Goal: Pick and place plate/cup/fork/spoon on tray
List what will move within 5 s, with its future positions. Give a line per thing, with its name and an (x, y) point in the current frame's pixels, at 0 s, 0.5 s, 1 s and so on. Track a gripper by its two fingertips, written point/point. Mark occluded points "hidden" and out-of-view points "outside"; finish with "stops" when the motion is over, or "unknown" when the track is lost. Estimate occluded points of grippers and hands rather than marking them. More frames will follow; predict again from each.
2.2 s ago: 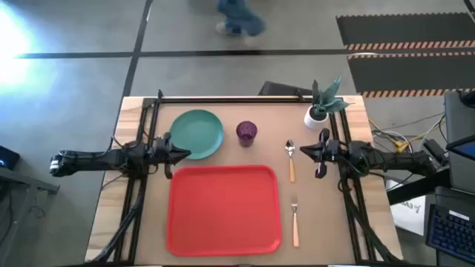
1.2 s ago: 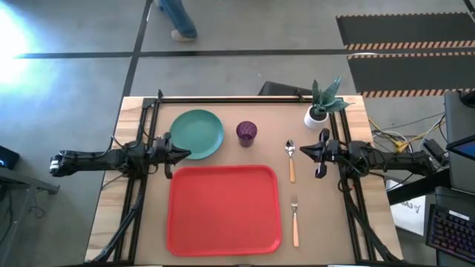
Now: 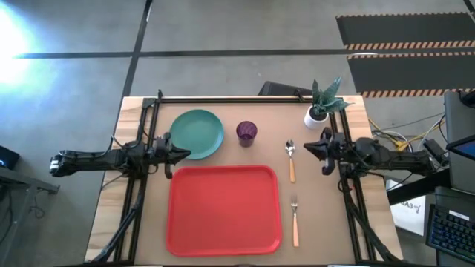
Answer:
robot's right gripper: (302, 146)/(302, 146) (304, 137)/(304, 137) (296, 144)/(296, 144) (293, 150)/(293, 150) (285, 157)/(285, 157) (262, 176)/(262, 174) (271, 182)/(272, 176) (286, 193)/(288, 187) (297, 217)/(302, 210) (295, 224)/(301, 219) (290, 224)/(297, 221)

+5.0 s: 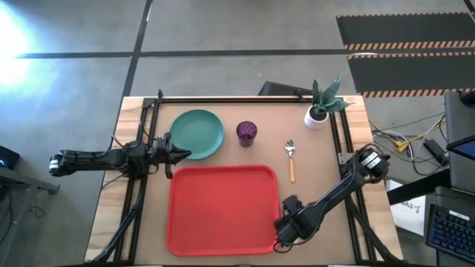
robot's right gripper: (290, 224)/(297, 221) (289, 222)/(294, 221) (300, 216)/(300, 216) (269, 196)/(269, 196) (261, 210)/(262, 210) (261, 211)/(261, 211) (259, 209)/(260, 209) (263, 206)/(263, 206) (259, 206)/(262, 205) (252, 199)/(258, 197) (274, 178)/(280, 175)

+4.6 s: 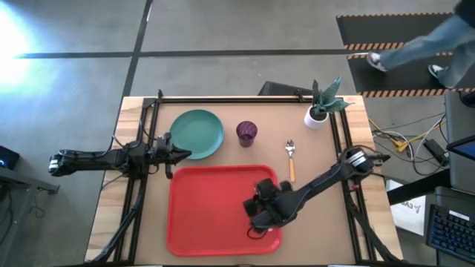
spoon with wooden handle: (291, 161) (291, 161) (291, 161) (291, 161) (291, 161) (291, 161) (281, 170) (269, 182) (256, 194) (261, 211) (262, 219)
robot's right gripper: (256, 193)/(262, 191) (274, 178)/(281, 175) (285, 176)/(294, 172) (285, 164)/(294, 162) (284, 168)/(292, 166) (281, 168)/(289, 166) (286, 168)/(288, 167) (280, 164)/(281, 164) (261, 193)/(261, 192) (245, 233)/(246, 233) (258, 229)/(259, 229)

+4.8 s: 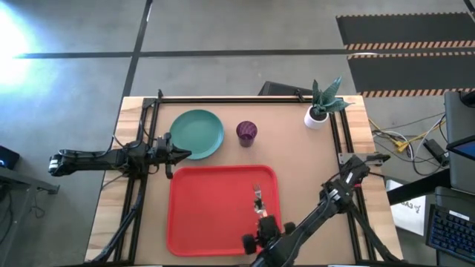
spoon with wooden handle: (266, 222) (258, 215) (250, 209) stops
robot's right gripper: (263, 231)/(264, 231) (251, 220)/(252, 220) (250, 213)/(251, 213) (249, 215)/(250, 214) (252, 212)/(253, 211) (249, 214)/(250, 213) (247, 216)/(251, 215) (246, 215)/(250, 213) (248, 198)/(252, 195) (269, 178)/(272, 174) (269, 170)/(272, 166)

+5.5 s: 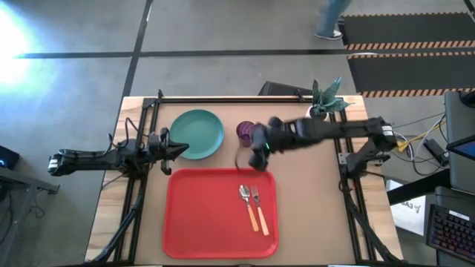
robot's left gripper: (189, 146)/(189, 146) (190, 148)/(190, 148) (190, 148)/(190, 148) (191, 149)/(191, 149) (193, 151)/(193, 151) (193, 147)/(196, 155) (199, 145)/(202, 153) (202, 149)/(205, 156) (208, 151)/(211, 158) (202, 154)/(205, 161) (199, 156)/(202, 163)
robot's right gripper: (251, 147)/(254, 142) (239, 149)/(242, 142) (243, 141)/(246, 134) (243, 139)/(246, 132) (229, 159)/(230, 151) (247, 183)/(242, 172) (258, 192)/(253, 179) stops

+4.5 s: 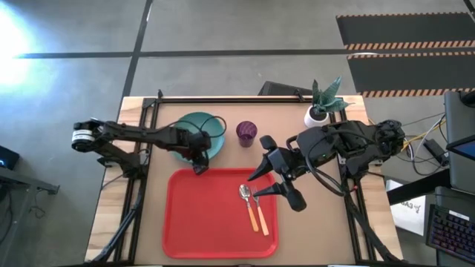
teal plate: (197, 137) (197, 137) (197, 136) (194, 131) (198, 141) (203, 187) (206, 226) (209, 223) (209, 222) (210, 221) (210, 218)
robot's left gripper: (202, 154)/(205, 161) (199, 156)/(202, 163) (195, 158)/(197, 163) (203, 151)/(203, 151) (201, 157)/(202, 157) (215, 207)/(215, 207) (220, 246)/(220, 246) (228, 244)/(228, 244) (229, 244)/(229, 244) (226, 239)/(226, 239) (231, 238)/(233, 240)
robot's right gripper: (259, 192)/(253, 180) (259, 192)/(253, 180) (259, 192)/(253, 180) (259, 192)/(253, 179) (278, 139)/(277, 127) (325, 116)/(324, 105) (336, 119)/(333, 108) (337, 125)/(334, 115) stops

